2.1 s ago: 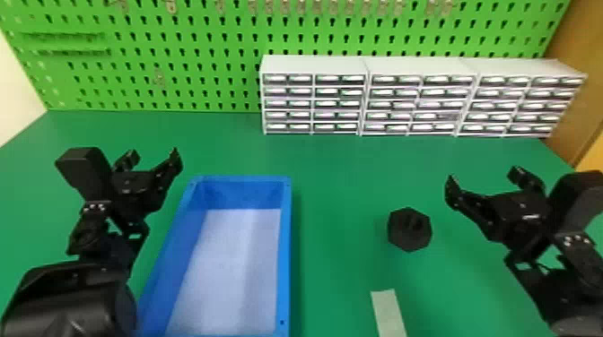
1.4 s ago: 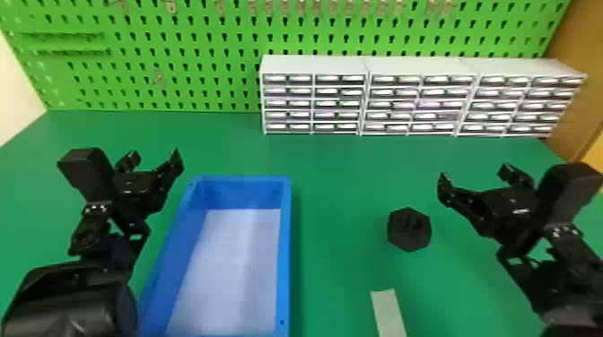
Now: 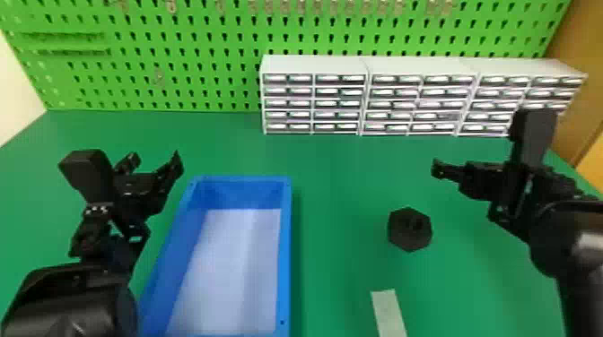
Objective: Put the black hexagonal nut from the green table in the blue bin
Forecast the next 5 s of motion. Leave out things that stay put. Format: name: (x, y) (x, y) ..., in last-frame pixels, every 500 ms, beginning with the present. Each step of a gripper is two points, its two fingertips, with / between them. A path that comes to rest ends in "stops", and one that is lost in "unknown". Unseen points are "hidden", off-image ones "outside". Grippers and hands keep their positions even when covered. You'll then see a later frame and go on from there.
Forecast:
black hexagonal nut: (410, 230) (410, 230) (410, 230) (410, 230) (410, 230) (410, 230) (410, 230) (411, 231) (413, 231) (414, 227) (410, 209)
robot's right gripper: (434, 164)/(481, 167) (430, 178)/(475, 184) (428, 203)/(472, 212) (431, 208)/(476, 215) (431, 221)/(476, 228) (427, 221)/(471, 227) (418, 224)/(459, 229) (414, 227)/(447, 232) (420, 232)/(433, 234) (418, 230)/(431, 233) (414, 212)/(426, 214)

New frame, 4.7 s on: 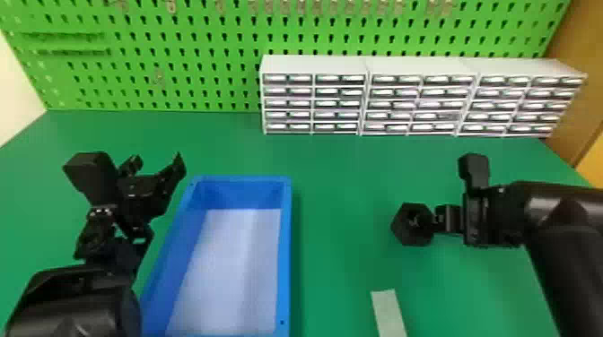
black hexagonal nut: (414, 224) (408, 200) (399, 163) (393, 142) (381, 137) (370, 133) (342, 137) (312, 145) (277, 163) (245, 186) (229, 215)
robot's right gripper: (418, 226)/(430, 228) (411, 200)/(423, 201) (404, 162)/(416, 162) (397, 141)/(409, 140) (395, 126)/(408, 125) (377, 125)/(390, 123) (344, 132)/(356, 128) (315, 138)/(326, 134) (278, 156)/(288, 151) (248, 180)/(258, 174) (231, 207)/(241, 200)

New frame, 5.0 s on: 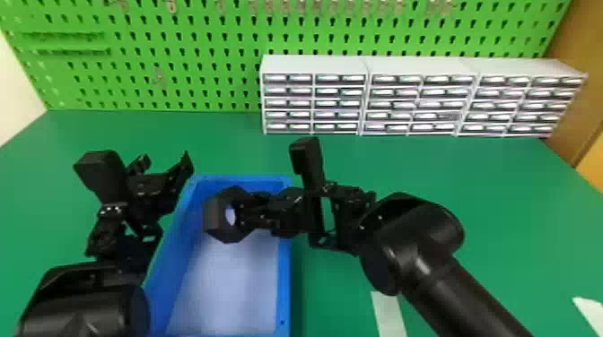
black hexagonal nut: (229, 215) (231, 235) (233, 255) stops
robot's right gripper: (231, 207)/(241, 200) (225, 226)/(236, 217) (227, 227)/(253, 208) (268, 180)/(295, 164) (310, 146)/(339, 134) (353, 132)/(384, 122) (392, 133)/(426, 125) (428, 140)/(465, 133) (437, 151)/(477, 143) (443, 165)/(485, 157) (445, 177)/(487, 170)

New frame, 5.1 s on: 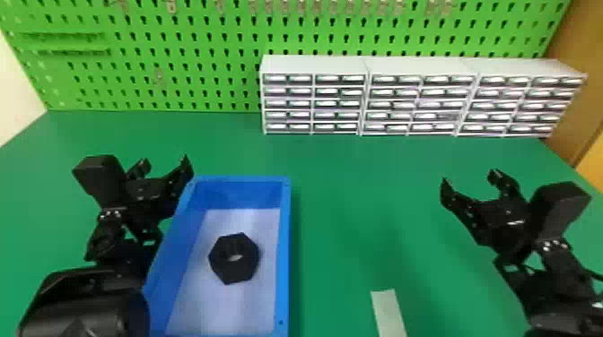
robot's right gripper: (446, 178)/(489, 171) (455, 187)/(500, 183) stops

